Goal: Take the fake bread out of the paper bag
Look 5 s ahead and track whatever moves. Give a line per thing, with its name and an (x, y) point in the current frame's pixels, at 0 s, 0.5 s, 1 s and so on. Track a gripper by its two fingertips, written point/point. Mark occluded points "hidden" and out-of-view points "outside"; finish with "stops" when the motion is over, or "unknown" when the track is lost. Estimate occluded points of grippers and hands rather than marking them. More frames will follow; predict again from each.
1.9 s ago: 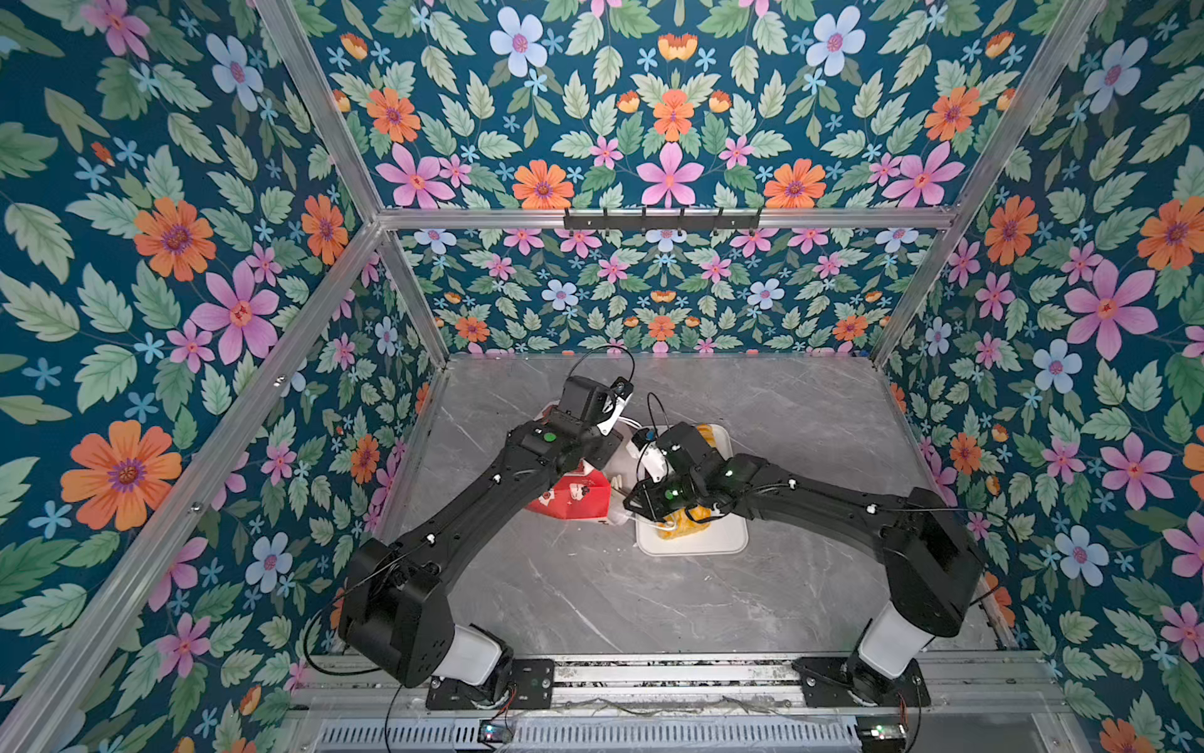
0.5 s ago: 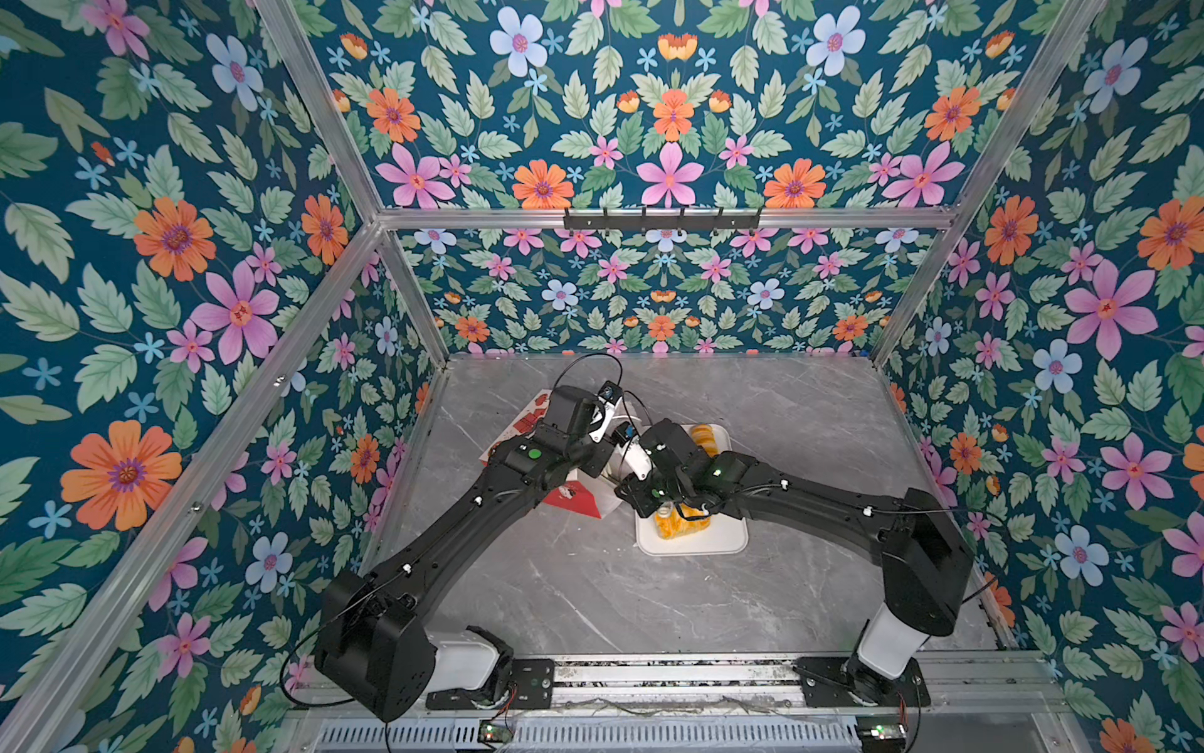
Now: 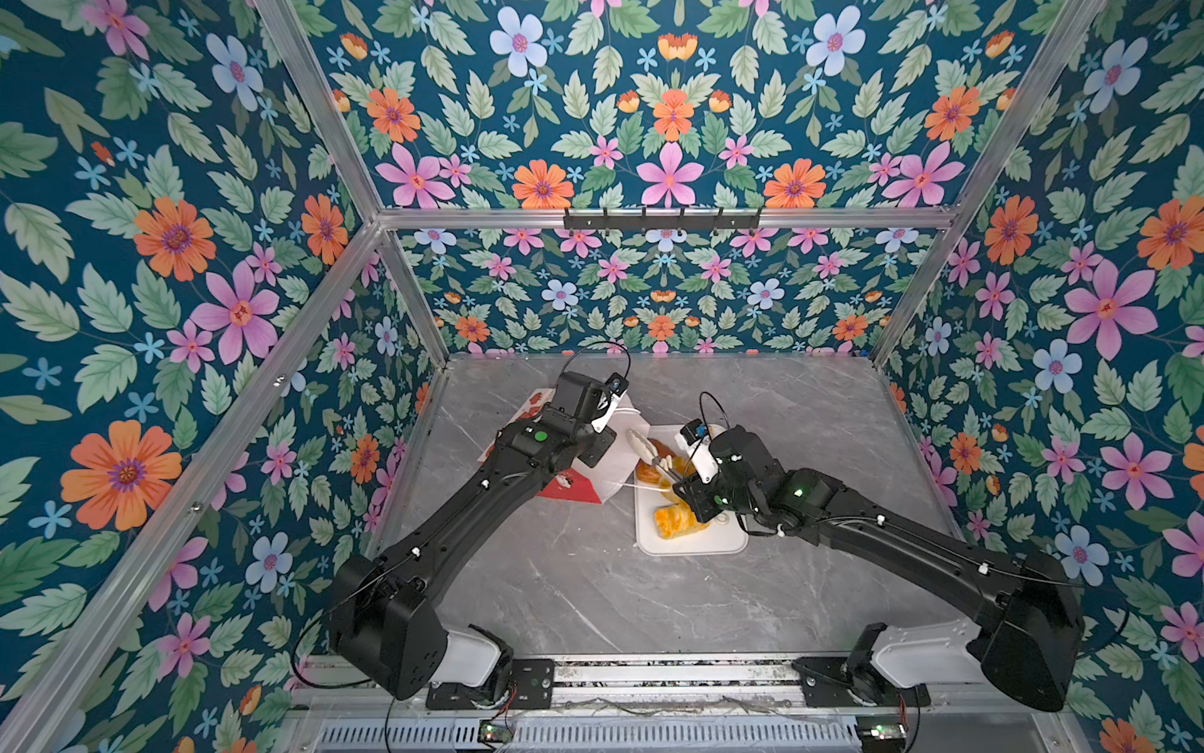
red and white paper bag: (566, 446) (572, 440) (572, 430) (573, 422) (575, 416) (575, 418) (566, 435) (556, 444) (549, 450) stops
metal tongs with cream tips: (664, 471) (672, 472) (653, 489) (639, 497) (634, 497) (631, 498) (634, 501) (626, 483) (605, 471) (592, 465) (590, 467)
robot's left gripper: (597, 426)/(597, 426) (603, 420)/(603, 420) (616, 398)/(616, 398) (630, 394)/(630, 394) (634, 397)/(634, 397) (638, 398)/(638, 398) (617, 431)/(617, 431) (604, 439)/(604, 439) (589, 431)/(589, 431) (572, 434)/(572, 434) (576, 439)/(576, 439)
robot's right gripper: (675, 488)/(683, 483) (680, 486)/(689, 482) (660, 508)/(667, 505) (651, 510)/(658, 508) (645, 512)/(652, 511) (643, 511)/(650, 510) (646, 511)/(653, 509) (640, 497)/(648, 495) (618, 476)/(626, 475) (600, 471)/(609, 470) (594, 476)/(605, 474)

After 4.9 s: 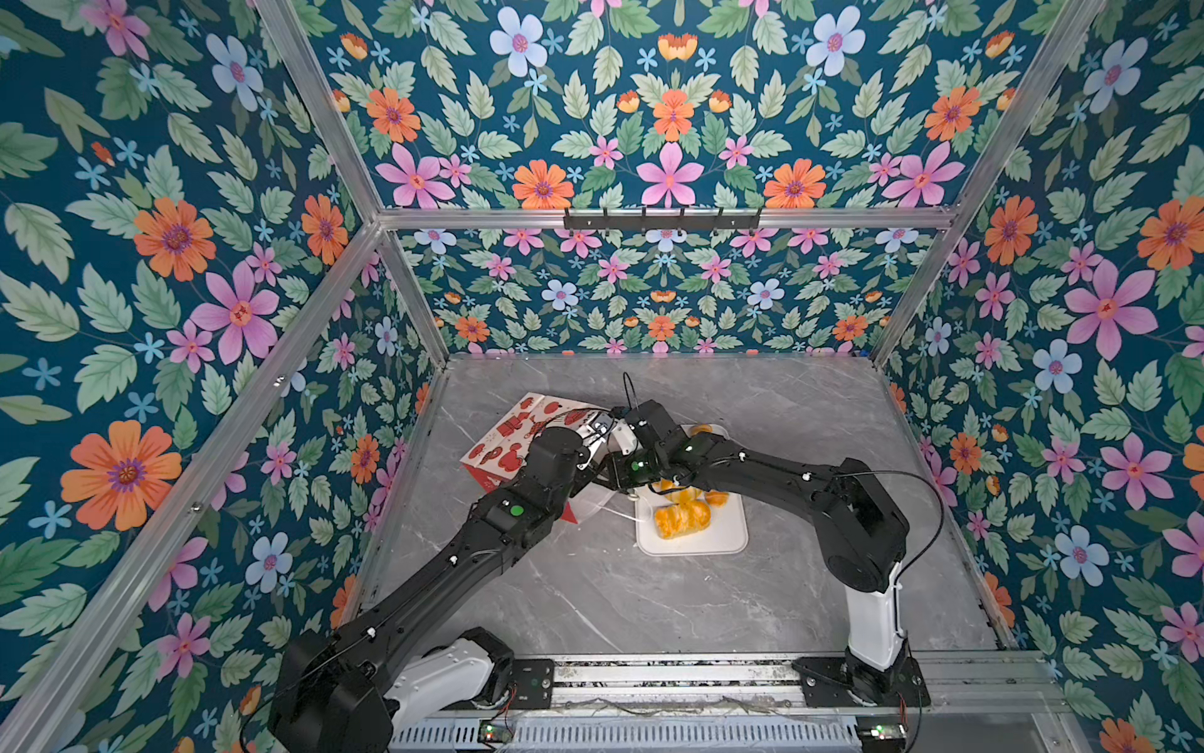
ring-shaped fake bread: hidden hidden hidden hidden hidden hidden hidden hidden hidden (619, 446) (667, 444)
metal tongs with cream tips: (589, 467) (596, 467) (596, 467) (592, 466) (584, 465) (579, 465) (582, 465) (605, 469) (634, 475) (665, 481) (718, 487)
robot's right gripper: (593, 476)/(605, 474) (597, 472)/(609, 471) (603, 468)/(615, 467) (603, 467)/(616, 466) (596, 468)/(609, 468) (589, 471)/(601, 471) (592, 473)/(600, 473) (610, 478)/(618, 478) (637, 481)/(645, 480) (667, 491)/(675, 488) (724, 509)/(733, 505)

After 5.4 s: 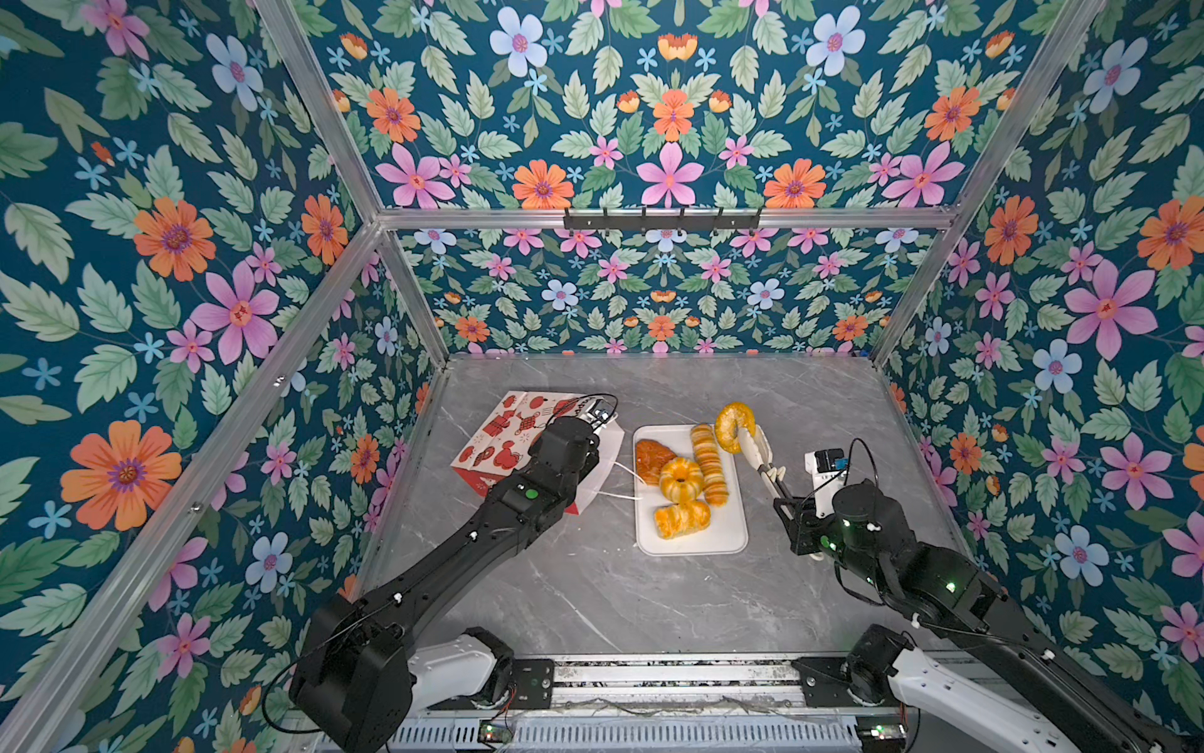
ring-shaped fake bread: (736, 427) (739, 429) (713, 432) (705, 442) (739, 444) (728, 493) (728, 503) (728, 511) stops
metal tongs with cream tips: (771, 480) (768, 473) (746, 473) (736, 482) (771, 491) (771, 540) (770, 549) (769, 555) (771, 560) (774, 563) (781, 565)
robot's right gripper: (773, 503)/(785, 502) (769, 493)/(780, 494) (741, 487)/(751, 488) (736, 495)/(745, 496) (769, 509)/(778, 510) (772, 560)/(780, 563) (773, 570)/(780, 573) (771, 584)/(779, 587) (773, 589)/(784, 594) (777, 588)/(789, 593) (783, 585)/(795, 591)

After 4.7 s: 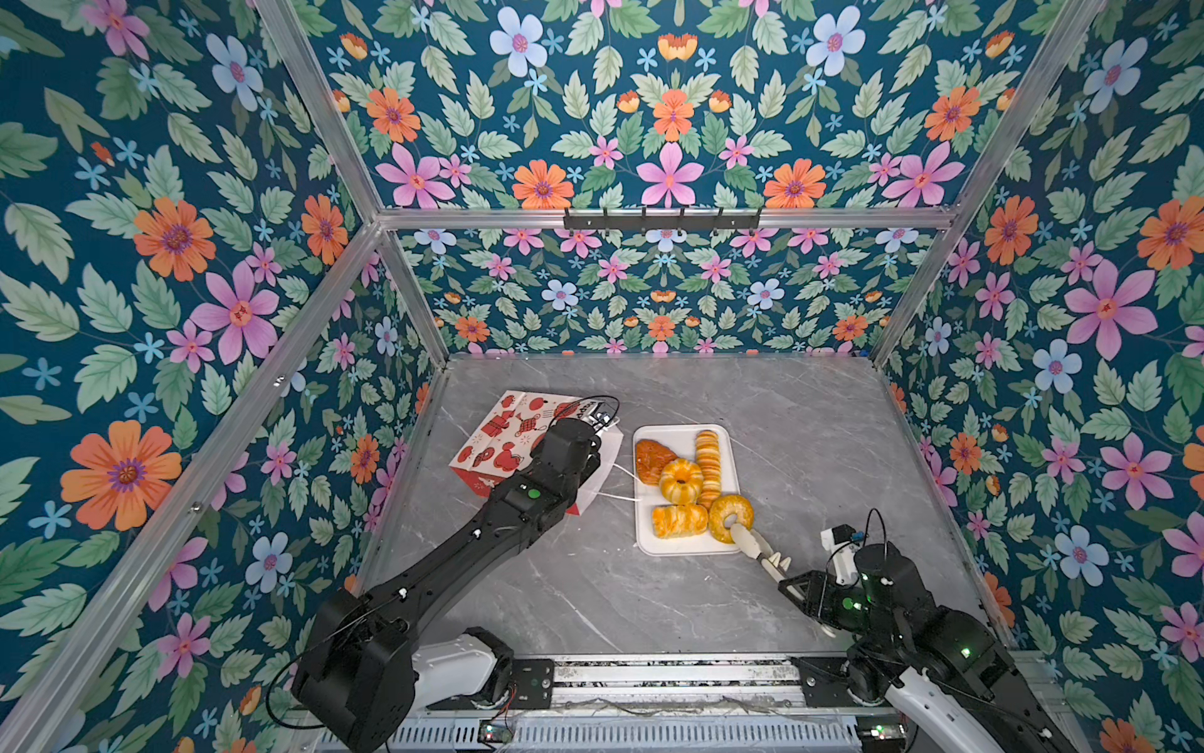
red and white paper bag: (538, 454) (538, 454) (539, 454) (545, 453) (553, 451) (570, 441) (598, 423) (616, 418) (612, 421) (598, 421) (576, 429)
metal tongs with cream tips: (775, 565) (785, 565) (800, 541) (807, 514) (802, 510) stops
robot's left gripper: (572, 434)/(572, 434) (573, 434)/(573, 434) (572, 432)/(572, 432) (568, 427)/(568, 427) (566, 421)/(566, 421) (567, 416)/(567, 416) (583, 388)/(583, 388) (607, 387)/(607, 387) (607, 395)/(607, 395) (568, 389)/(584, 392) (532, 376)/(567, 378)
robot's right gripper: (778, 587)/(790, 592) (784, 584)/(797, 590) (796, 566)/(807, 571) (801, 522)/(817, 525) (802, 522)/(820, 529) (788, 517)/(820, 531) (798, 505)/(832, 522) (798, 512)/(832, 529) (795, 516)/(829, 533) stops

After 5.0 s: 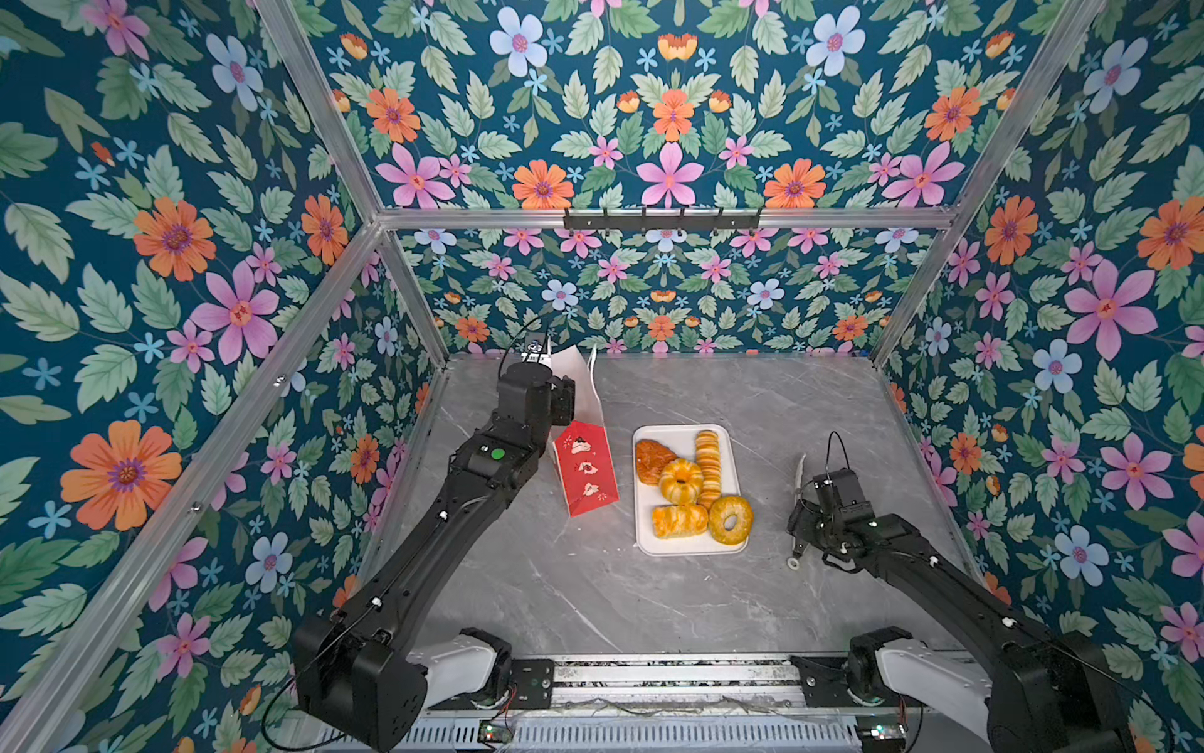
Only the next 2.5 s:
robot's left gripper: (531, 376)/(566, 378) (480, 370)/(527, 367) (448, 484)/(488, 469) (473, 483)/(508, 475) (469, 465)/(503, 458) (464, 461)/(510, 451)
robot's right gripper: (791, 520)/(824, 536) (790, 518)/(823, 534) (786, 509)/(819, 524) (792, 490)/(825, 502) (810, 467)/(848, 475) (822, 464)/(861, 473)

